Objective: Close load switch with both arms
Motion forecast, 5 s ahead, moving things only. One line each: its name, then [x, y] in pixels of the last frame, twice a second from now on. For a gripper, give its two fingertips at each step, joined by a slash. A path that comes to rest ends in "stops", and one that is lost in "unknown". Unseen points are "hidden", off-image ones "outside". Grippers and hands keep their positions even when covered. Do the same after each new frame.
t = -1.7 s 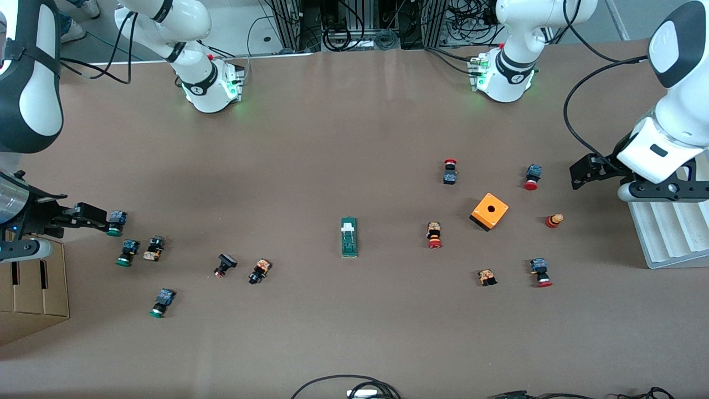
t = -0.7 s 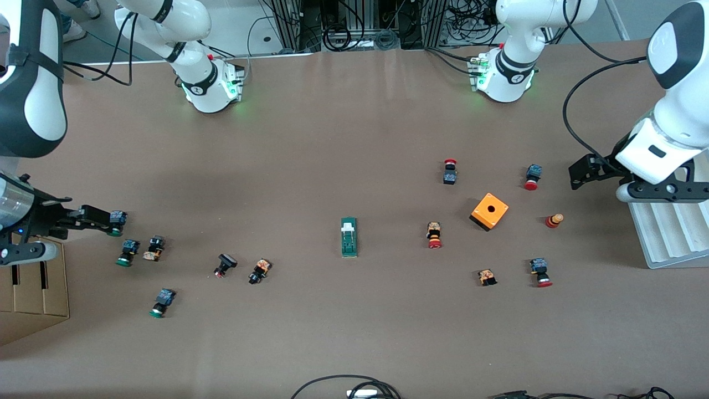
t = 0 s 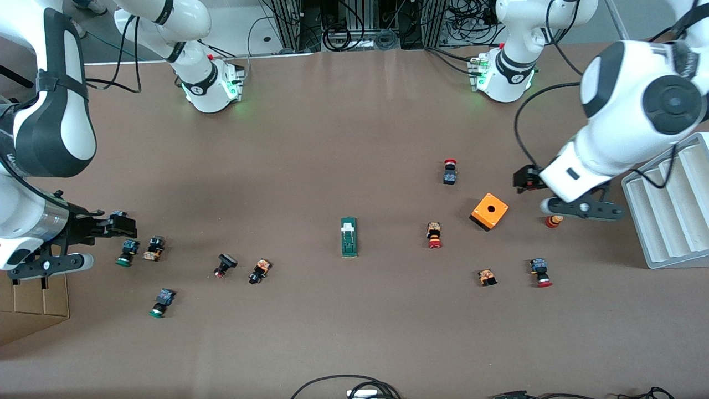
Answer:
robot's left gripper: [520, 190]/[561, 194] [456, 182]/[496, 181] [398, 183]/[436, 181] [370, 180]/[405, 176] [350, 187]/[384, 183] [338, 199]/[369, 194] [331, 202]/[360, 200] [334, 211]/[362, 207] [332, 219]/[360, 217] stops
robot's right gripper: [95, 241]/[134, 235] [95, 243]/[135, 236] [130, 248]/[168, 238] [149, 255]/[186, 245] [169, 264]/[205, 253] [194, 274]/[228, 257] [216, 284]/[247, 259] [245, 283]/[271, 255] [262, 274]/[285, 246] [273, 273]/[293, 244] [293, 267]/[308, 238]

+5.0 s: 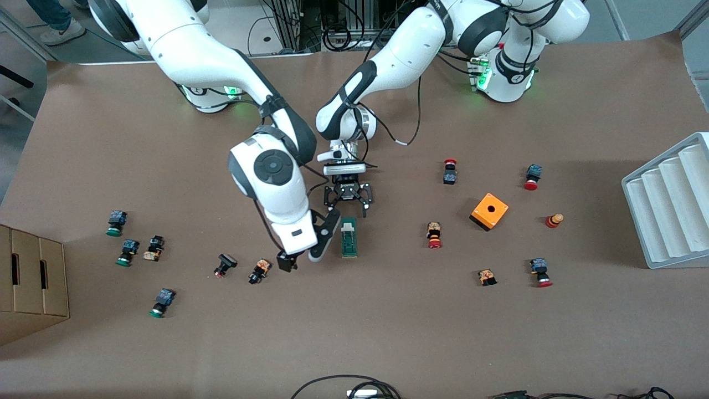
robot's right gripper: [294, 266]/[309, 238] [308, 257]/[320, 229] [318, 252]/[328, 225] [336, 249]/[342, 222] [341, 248]/[344, 221] [342, 246]/[344, 219] [345, 243]/[347, 217] [352, 237]/[355, 211] [350, 239]/[353, 213] [346, 242]/[349, 216] [345, 242]/[348, 216]

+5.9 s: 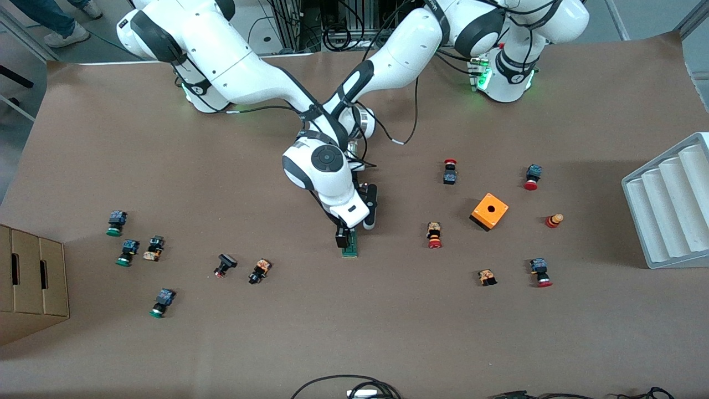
robot's right gripper: [346, 244]/[349, 219] [347, 245]/[350, 220] [348, 244]/[351, 222] [349, 244]/[351, 224] [348, 245]/[350, 225] [348, 245]/[350, 225] [348, 244]/[350, 225] [348, 245]/[350, 226] [343, 251]/[345, 232] stops

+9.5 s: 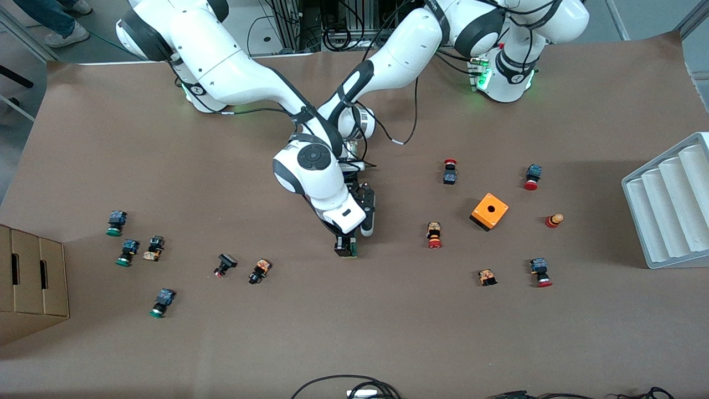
robot's right gripper: [349, 255]/[351, 238] [349, 255]/[351, 238] [350, 256]/[351, 239] [348, 258]/[350, 241] [348, 259]/[350, 242] [348, 260]/[350, 244] [349, 262]/[351, 245] [348, 265]/[350, 248] stops

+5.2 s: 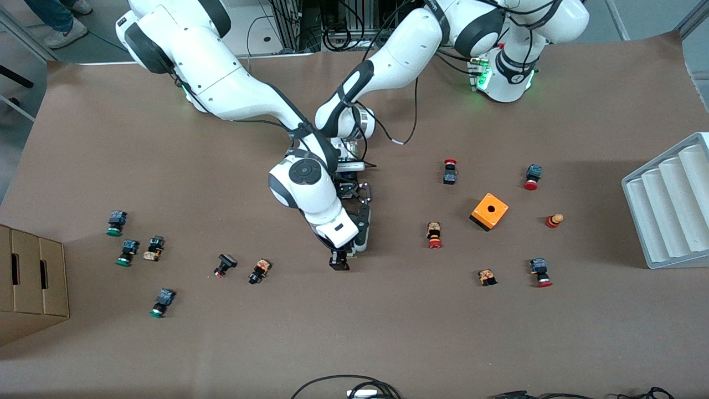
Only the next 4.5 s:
robot's right gripper: [346, 269]/[349, 253] [347, 270]/[349, 254] [347, 270]/[349, 254] [347, 270]/[350, 254] [347, 271]/[350, 255] [347, 276]/[353, 253] [327, 283]/[341, 254] [302, 282]/[326, 252] [280, 281]/[312, 256] [252, 280]/[289, 256]

